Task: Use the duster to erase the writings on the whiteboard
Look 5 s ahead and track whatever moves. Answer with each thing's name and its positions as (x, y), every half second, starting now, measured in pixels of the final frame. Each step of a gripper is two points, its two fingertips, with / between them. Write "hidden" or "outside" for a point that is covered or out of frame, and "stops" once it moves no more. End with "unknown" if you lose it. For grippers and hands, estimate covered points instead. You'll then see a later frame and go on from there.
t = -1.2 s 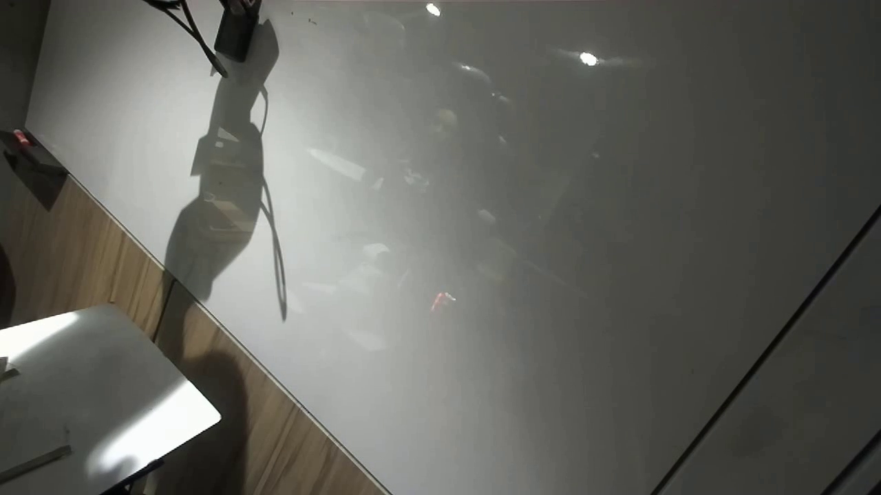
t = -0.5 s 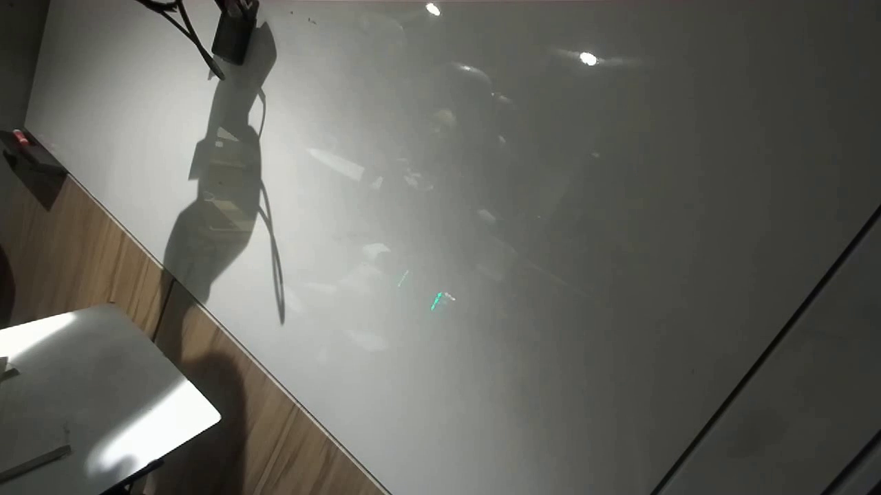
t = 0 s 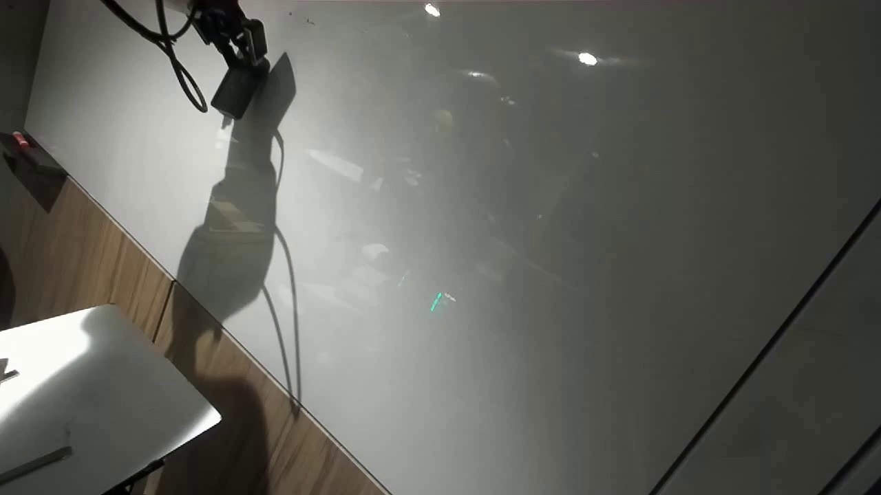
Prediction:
black duster: (241, 87) (250, 183) (225, 200) (205, 203) (269, 121) (298, 110) (333, 55) (323, 38) (280, 33) (256, 28) (265, 35)
gripper: (257, 75)/(235, 67) (278, 176)/(253, 165) (215, 232)/(183, 214) (236, 200)/(207, 183) (291, 107)/(264, 95) (315, 102)/(289, 94) (350, 35)/(323, 30) (341, 21)/(315, 15) (293, 20)/(269, 11) (270, 15)/(246, 7) (277, 22)/(253, 15)

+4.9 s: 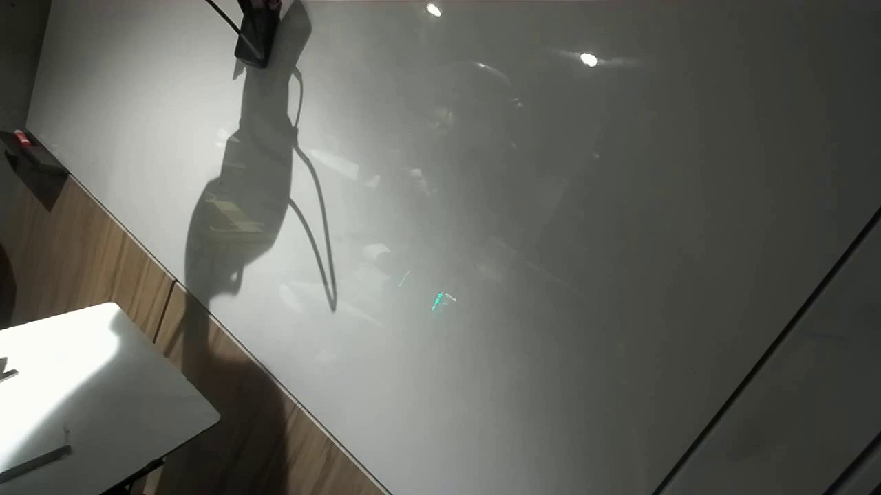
black duster: (259, 32) (281, 45) (311, 66) (253, 161) (199, 250) (174, 301) (151, 335) (131, 355) (110, 374) (101, 383) (100, 383)
gripper: (274, 19)/(249, 12) (297, 30)/(272, 25) (327, 50)/(303, 46) (306, 169)/(282, 163) (223, 237)/(197, 227) (204, 281)/(177, 270) (179, 338)/(151, 326) (154, 362)/(126, 349) (142, 376)/(101, 357) (182, 358)/(138, 334) (216, 336)/(174, 312)

